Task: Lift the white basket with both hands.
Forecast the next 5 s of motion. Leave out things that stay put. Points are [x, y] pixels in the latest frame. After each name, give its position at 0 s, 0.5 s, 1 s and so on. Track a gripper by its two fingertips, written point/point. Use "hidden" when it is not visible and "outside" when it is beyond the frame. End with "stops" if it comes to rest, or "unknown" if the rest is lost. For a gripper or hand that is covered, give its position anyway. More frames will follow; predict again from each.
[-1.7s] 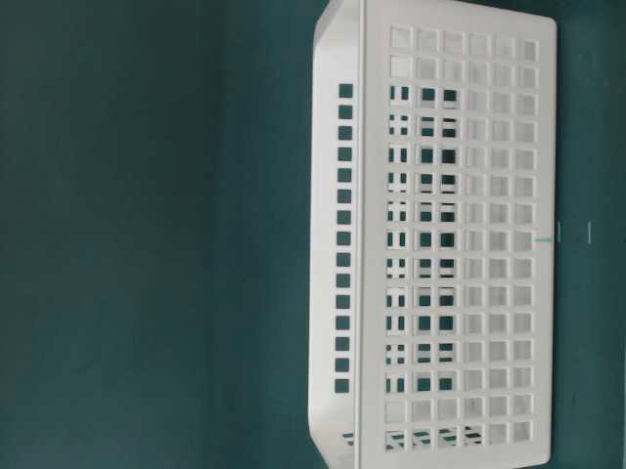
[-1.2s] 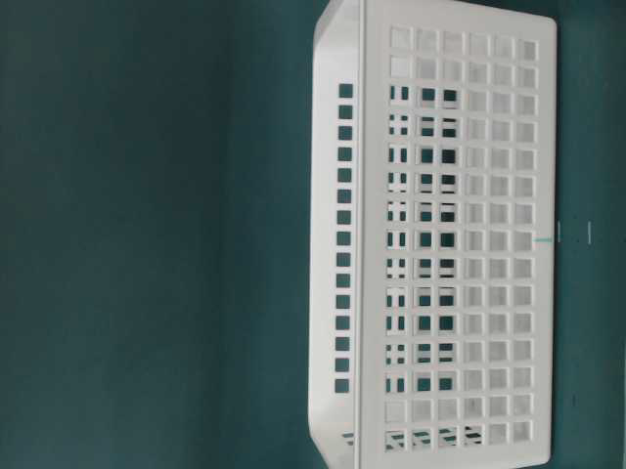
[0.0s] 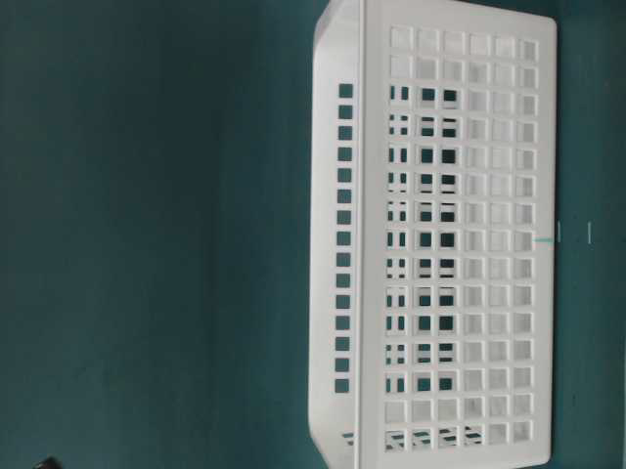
white perforated basket: [431, 237] [431, 237] [431, 237] [431, 237] [431, 237] [431, 237] [431, 237] [431, 238] [426, 241] [406, 237] [419, 236]
left black gripper: outside outside [248, 451]/[249, 456] [297, 413]/[299, 418] [360, 386]/[361, 391] [393, 391]/[394, 397] [395, 400]/[400, 411] [405, 431]/[421, 448] [399, 433]/[415, 452] [377, 434]/[393, 451] [382, 442]/[399, 459]
right black gripper: outside outside [282, 18]/[283, 16] [331, 63]/[332, 58] [384, 85]/[386, 80] [415, 75]/[417, 70] [416, 74]/[425, 67] [409, 60]/[430, 49] [404, 62]/[425, 51] [382, 55]/[404, 45] [394, 41]/[416, 33]

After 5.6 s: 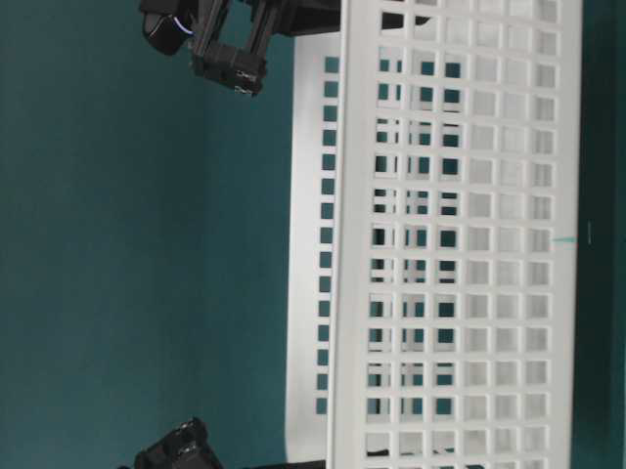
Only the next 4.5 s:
white perforated basket: [433, 235] [473, 250] [498, 260] [515, 254] [524, 248] [520, 243] [515, 234] stops
left black gripper: [389, 451]/[407, 467] [423, 466]/[446, 467] [452, 467]/[478, 467] [476, 467]/[504, 467] [489, 467]/[518, 467] [477, 456]/[499, 462] [455, 438]/[463, 454] [408, 448]/[414, 461] [260, 464]/[262, 467] outside
right black gripper: [409, 25]/[429, 20] [436, 5]/[461, 3] [455, 0]/[482, 0] [474, 0]/[503, 0] [487, 0]/[516, 0] [490, 9]/[514, 2] [491, 24]/[505, 5] [448, 21]/[457, 5] [295, 1]/[297, 0] outside

